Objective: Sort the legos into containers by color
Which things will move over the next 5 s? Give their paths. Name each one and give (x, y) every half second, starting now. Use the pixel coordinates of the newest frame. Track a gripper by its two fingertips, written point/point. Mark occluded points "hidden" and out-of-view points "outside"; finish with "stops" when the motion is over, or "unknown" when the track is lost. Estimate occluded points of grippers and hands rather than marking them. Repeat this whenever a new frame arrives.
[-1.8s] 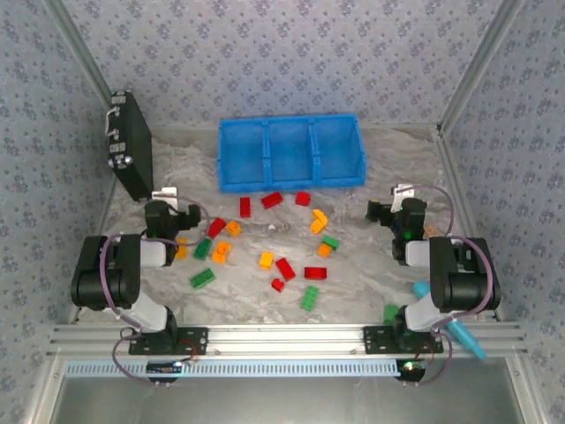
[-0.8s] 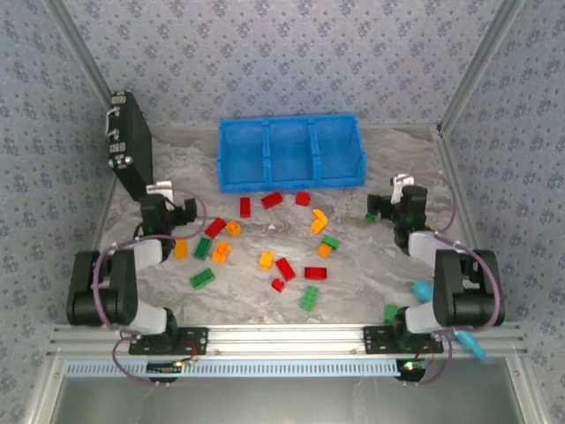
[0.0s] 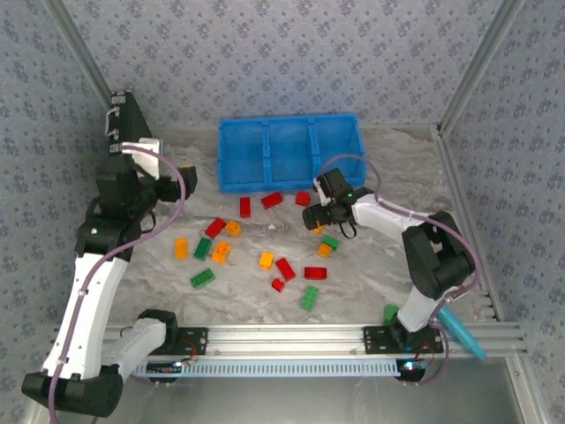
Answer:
orange curved lego: hidden hidden (323, 214) (287, 164) (255, 158) (240, 162) stops
green rectangular lego: (330, 242) (330, 242) (330, 242) (330, 242) (330, 242) (330, 242) (330, 242) hidden hidden (331, 245) (340, 279)
small orange lego: (324, 250) (324, 250) (324, 250) (324, 250) (324, 250) (324, 250) (324, 250) (324, 250) (324, 250) (323, 253) (302, 254)
robot's left gripper: (151, 164)/(189, 167) (152, 173)/(190, 179) (154, 175)/(191, 181) (156, 176)/(193, 184) (163, 180)/(199, 189) (164, 181)/(199, 191) (165, 178)/(200, 188) (173, 180)/(207, 189) (175, 174)/(208, 184) stops
robot's right gripper: (311, 219)/(336, 212) (315, 217)/(329, 213) (321, 206)/(327, 205) (290, 154)/(296, 152) (247, 145)/(252, 143) (241, 153)/(250, 149) (278, 178)/(290, 173) (317, 246)/(340, 242) (322, 242)/(346, 242) (321, 239)/(342, 241) (329, 238)/(338, 239)

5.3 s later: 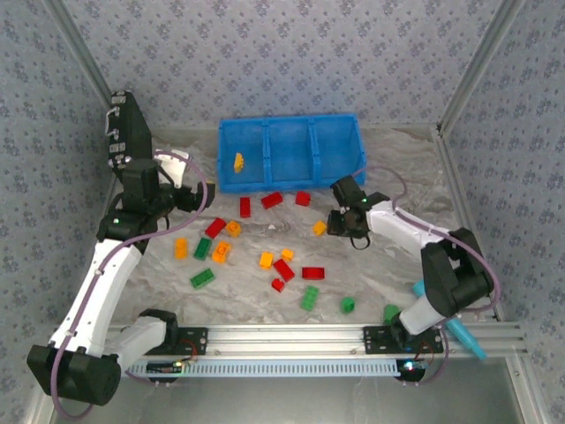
green rectangular lego: (347, 305) (354, 281) stops
small green lego: hidden hidden (372, 216) (371, 215) (371, 214) hidden (338, 164) (332, 150) stops
robot's right gripper: (333, 229)/(347, 231) (359, 227)/(383, 237) (361, 203)/(383, 215) (361, 208)/(379, 217) (368, 206)/(376, 209) (347, 144)/(356, 145) (330, 154)/(349, 156) (299, 164)/(322, 165) (294, 191)/(316, 194) (292, 194)/(313, 197) (301, 200)/(313, 201)

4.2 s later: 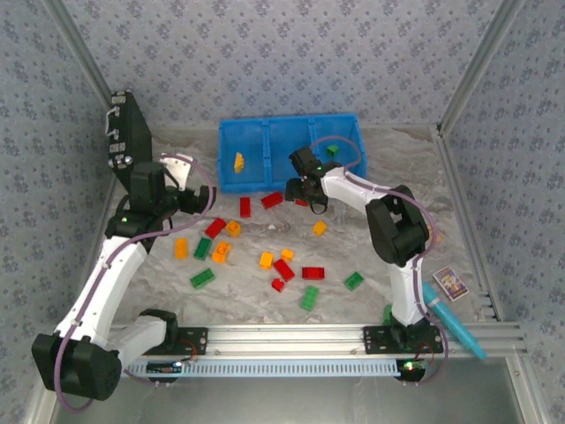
small red lego: (303, 199) hidden hidden hidden hidden (282, 163) (285, 163) stops
robot's left gripper: (178, 178)/(211, 187) (178, 179)/(211, 189) (179, 178)/(211, 188) (179, 181)/(212, 189) (200, 209)/(230, 212) (217, 230)/(244, 232) (221, 226)/(245, 228) (230, 225)/(244, 226) (233, 226)/(241, 227) (238, 164)/(247, 165) (239, 155)/(247, 156)
robot's right gripper: (293, 195)/(315, 197) (295, 198)/(314, 200) (303, 201)/(315, 202) (295, 161)/(307, 161) (290, 151)/(301, 150) (282, 149)/(300, 148) (289, 146)/(309, 143) (320, 173)/(342, 170) (337, 190)/(361, 188) (350, 222)/(374, 223) (345, 261)/(371, 270)

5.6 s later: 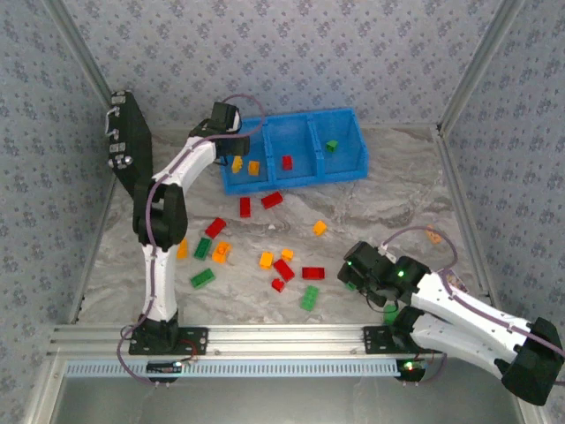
green rectangular lego: (354, 281) (354, 281) (356, 281) (354, 260) (343, 209) (332, 158) (329, 153) stops
robot's left gripper: (224, 145)/(243, 147) (211, 99)/(234, 100) (191, 126)/(217, 128) (186, 174)/(210, 179) (192, 212)/(214, 213) (199, 236)/(220, 232) (222, 223)/(242, 221) (235, 199)/(255, 200) (234, 198)/(255, 199) (226, 196)/(247, 196) (206, 173)/(228, 172)
robot's right gripper: (346, 275)/(369, 290) (354, 273)/(374, 290) (351, 278)/(366, 288) (352, 248)/(360, 253) (343, 160)/(351, 161) (332, 145)/(347, 146) (337, 163)/(361, 164) (366, 266)/(395, 273) (371, 283)/(397, 296) (367, 294)/(392, 309) (368, 282)/(386, 306)

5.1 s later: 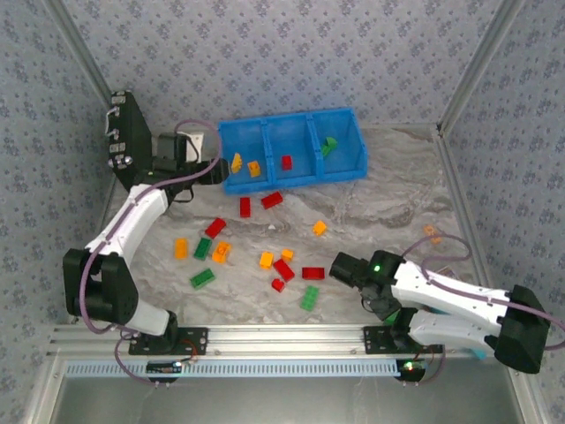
robot's left gripper: (203, 169)/(225, 168) (226, 172)/(245, 178) (311, 234)/(317, 259) (366, 281)/(366, 311) (381, 282)/(381, 312) (393, 292)/(392, 321) (390, 296)/(388, 325) (390, 301)/(388, 328) (394, 304)/(392, 328) (392, 306)/(393, 325) (383, 296)/(387, 313)
robot's right gripper: (367, 282)/(385, 305) (383, 266)/(402, 290) (383, 175)/(413, 191) (400, 162)/(428, 177) (396, 159)/(423, 173) (391, 159)/(417, 173) (386, 158)/(410, 172) stops

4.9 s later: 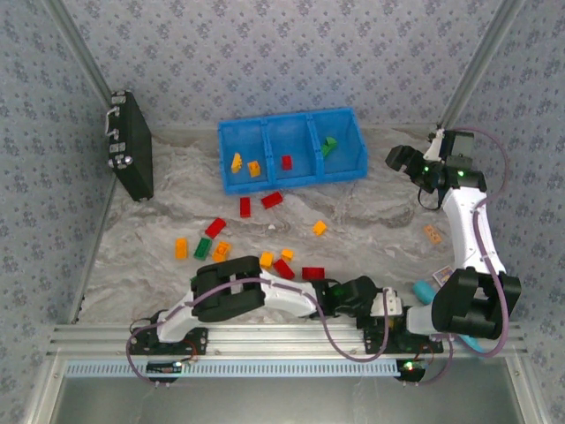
robot's left gripper: (388, 302)/(391, 320) (372, 287)/(379, 306) (366, 282)/(375, 308) (370, 282)/(382, 311) (381, 278)/(395, 308) (378, 282)/(391, 308) (379, 284)/(389, 301) (381, 285)/(386, 294) (350, 223)/(356, 232) (337, 131)/(345, 139) (324, 133)/(337, 150)
robot's right gripper: (390, 158)/(412, 173) (387, 158)/(410, 172) (386, 158)/(409, 173) (385, 158)/(408, 173) (385, 159)/(407, 173) (385, 159)/(407, 174) (386, 159)/(408, 174) (392, 159)/(413, 174) (391, 158)/(412, 174) (367, 180)/(389, 195) (344, 216)/(368, 225)

